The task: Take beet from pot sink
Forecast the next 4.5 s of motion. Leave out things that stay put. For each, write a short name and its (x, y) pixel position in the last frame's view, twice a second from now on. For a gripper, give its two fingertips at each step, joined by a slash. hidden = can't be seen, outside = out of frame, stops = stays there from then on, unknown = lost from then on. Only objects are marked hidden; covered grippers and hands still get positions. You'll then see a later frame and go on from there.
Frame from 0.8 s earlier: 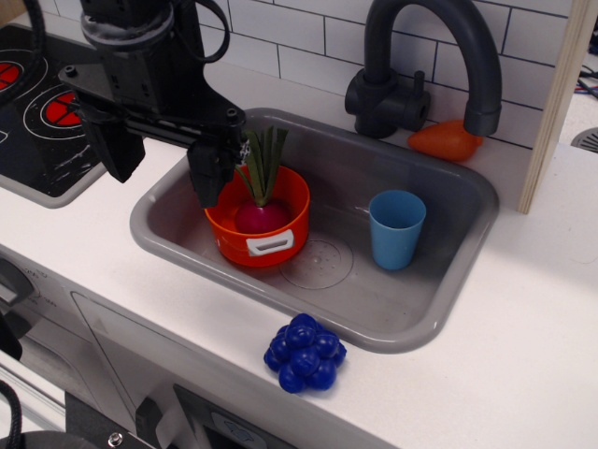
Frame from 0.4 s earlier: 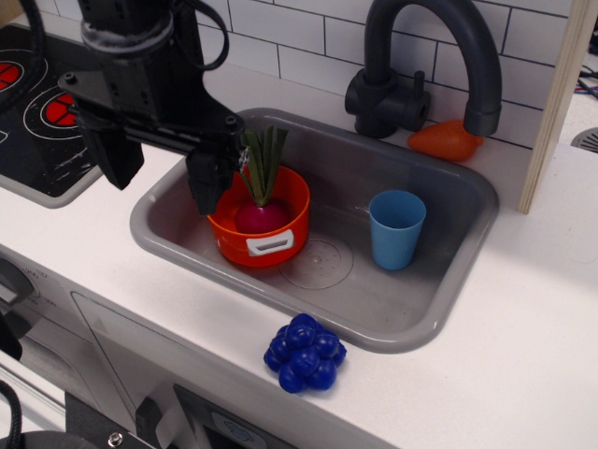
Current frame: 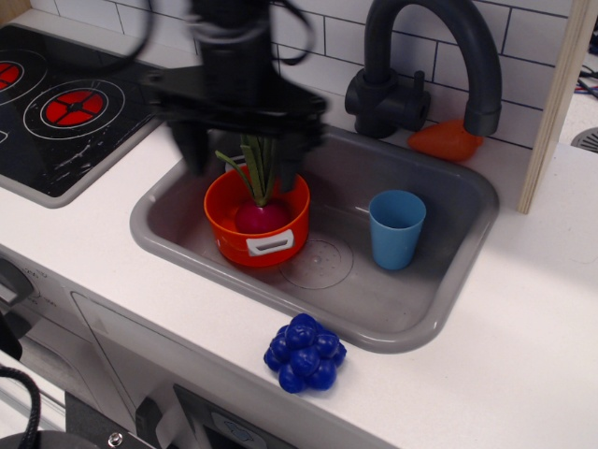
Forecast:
purple toy beet with green leaves: (261, 192) (261, 192) (261, 192) (261, 193) (257, 177) (253, 135) (302, 192) (345, 246) (365, 265) (372, 271)
black robot gripper: (197, 174)/(287, 190) (211, 151)/(293, 157) (220, 146)/(292, 145) (226, 164)/(277, 162) (237, 146)/(259, 143) (235, 96)/(256, 92) (289, 152)/(309, 148) (336, 210)/(356, 207) (330, 229)/(378, 225) (314, 217)/(401, 209)

